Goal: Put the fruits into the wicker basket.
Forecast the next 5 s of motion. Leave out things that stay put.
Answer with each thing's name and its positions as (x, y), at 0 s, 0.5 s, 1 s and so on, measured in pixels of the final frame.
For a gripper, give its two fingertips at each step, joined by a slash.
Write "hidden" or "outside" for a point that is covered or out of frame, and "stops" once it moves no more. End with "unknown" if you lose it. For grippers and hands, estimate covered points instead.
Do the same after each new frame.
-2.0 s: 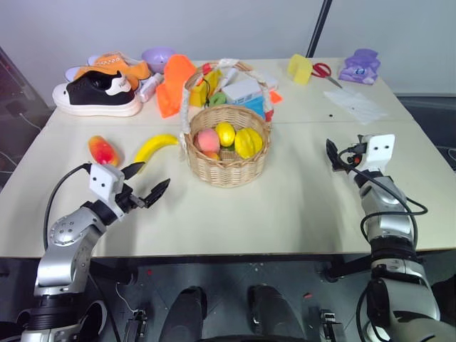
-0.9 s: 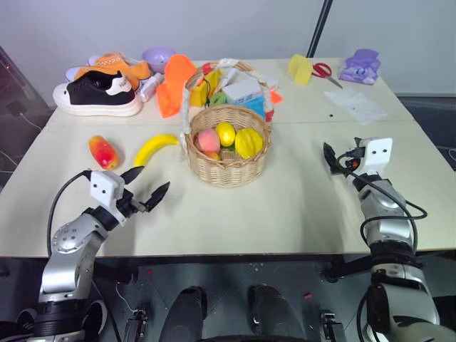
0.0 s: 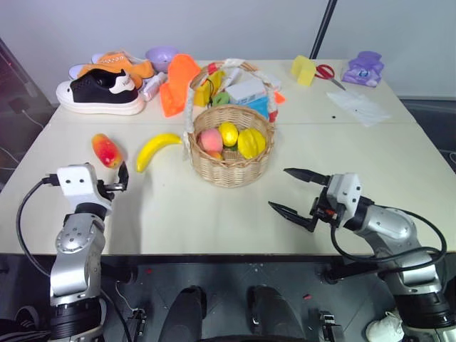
red-yellow mango: (104, 152) (104, 152) (103, 150) (103, 149) (108, 145) (134, 127) (213, 129) (234, 130) (228, 148) stops
left gripper: (88, 163)/(124, 161) (67, 146)/(105, 143) (75, 147)/(110, 144) (82, 147)/(114, 145) (95, 145)/(122, 146) (126, 131)/(147, 136) (203, 133)/(221, 144) (222, 127)/(241, 135) (168, 139)/(193, 152) (112, 151)/(141, 156) (131, 141)/(155, 147)
right gripper: (268, 202)/(283, 170) (257, 207)/(269, 170) (255, 203)/(268, 167) (252, 200)/(266, 164) (252, 193)/(267, 159) (257, 183)/(275, 150) (265, 164)/(287, 136) (270, 164)/(294, 137) (267, 175)/(288, 146) (253, 209)/(267, 173) (248, 209)/(263, 173)

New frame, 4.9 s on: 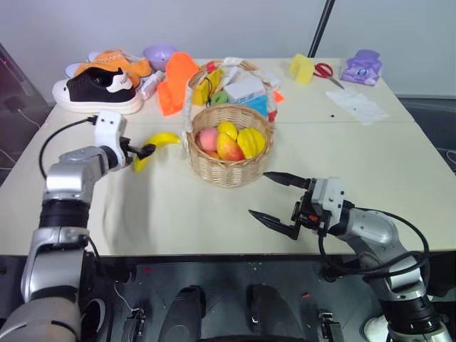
red-yellow mango: (228, 148) (228, 148) (228, 148) (228, 148) (228, 148) (228, 148) (228, 148) (230, 145) (301, 141) (379, 141) (383, 153)
yellow banana: (152, 146) (152, 146) (129, 142) (214, 107) (224, 118) (228, 125) (228, 125) (231, 121) (315, 116) (404, 119) (399, 136)
wicker basket: (228, 135) (228, 135) (228, 135) (228, 135) (228, 135) (228, 135) (228, 135) (231, 132) (311, 126) (393, 128) (393, 142)
pink peach: (207, 140) (207, 140) (207, 140) (207, 140) (207, 140) (207, 140) (207, 140) (210, 136) (289, 128) (374, 126) (375, 141)
yellow lemon: (225, 133) (225, 133) (225, 133) (225, 133) (225, 133) (225, 133) (225, 133) (231, 132) (313, 129) (399, 133) (397, 148)
yellow starfruit: (249, 143) (249, 143) (249, 143) (249, 143) (249, 143) (249, 143) (249, 143) (252, 142) (327, 144) (406, 152) (404, 165)
orange-red fruit: (211, 157) (211, 157) (211, 157) (211, 157) (211, 157) (211, 157) (211, 157) (210, 149) (280, 137) (357, 129) (361, 144)
left gripper: (129, 139)/(155, 145) (140, 150)/(155, 153) (118, 148)/(129, 155) (200, 118)/(212, 124) (208, 119)/(225, 129) (188, 134)/(208, 149) (142, 152)/(164, 165) (136, 157)/(157, 170) (180, 152)/(195, 169) (224, 150)/(232, 171) (228, 151)/(236, 173)
right gripper: (248, 209)/(262, 173) (250, 207)/(266, 172) (256, 197)/(274, 164) (261, 167)/(284, 141) (259, 164)/(283, 139) (260, 145)/(288, 123) (257, 123)/(281, 110) (264, 110)/(281, 106) (356, 115)/(371, 115) (442, 135)/(449, 133) (436, 139)/(451, 141)

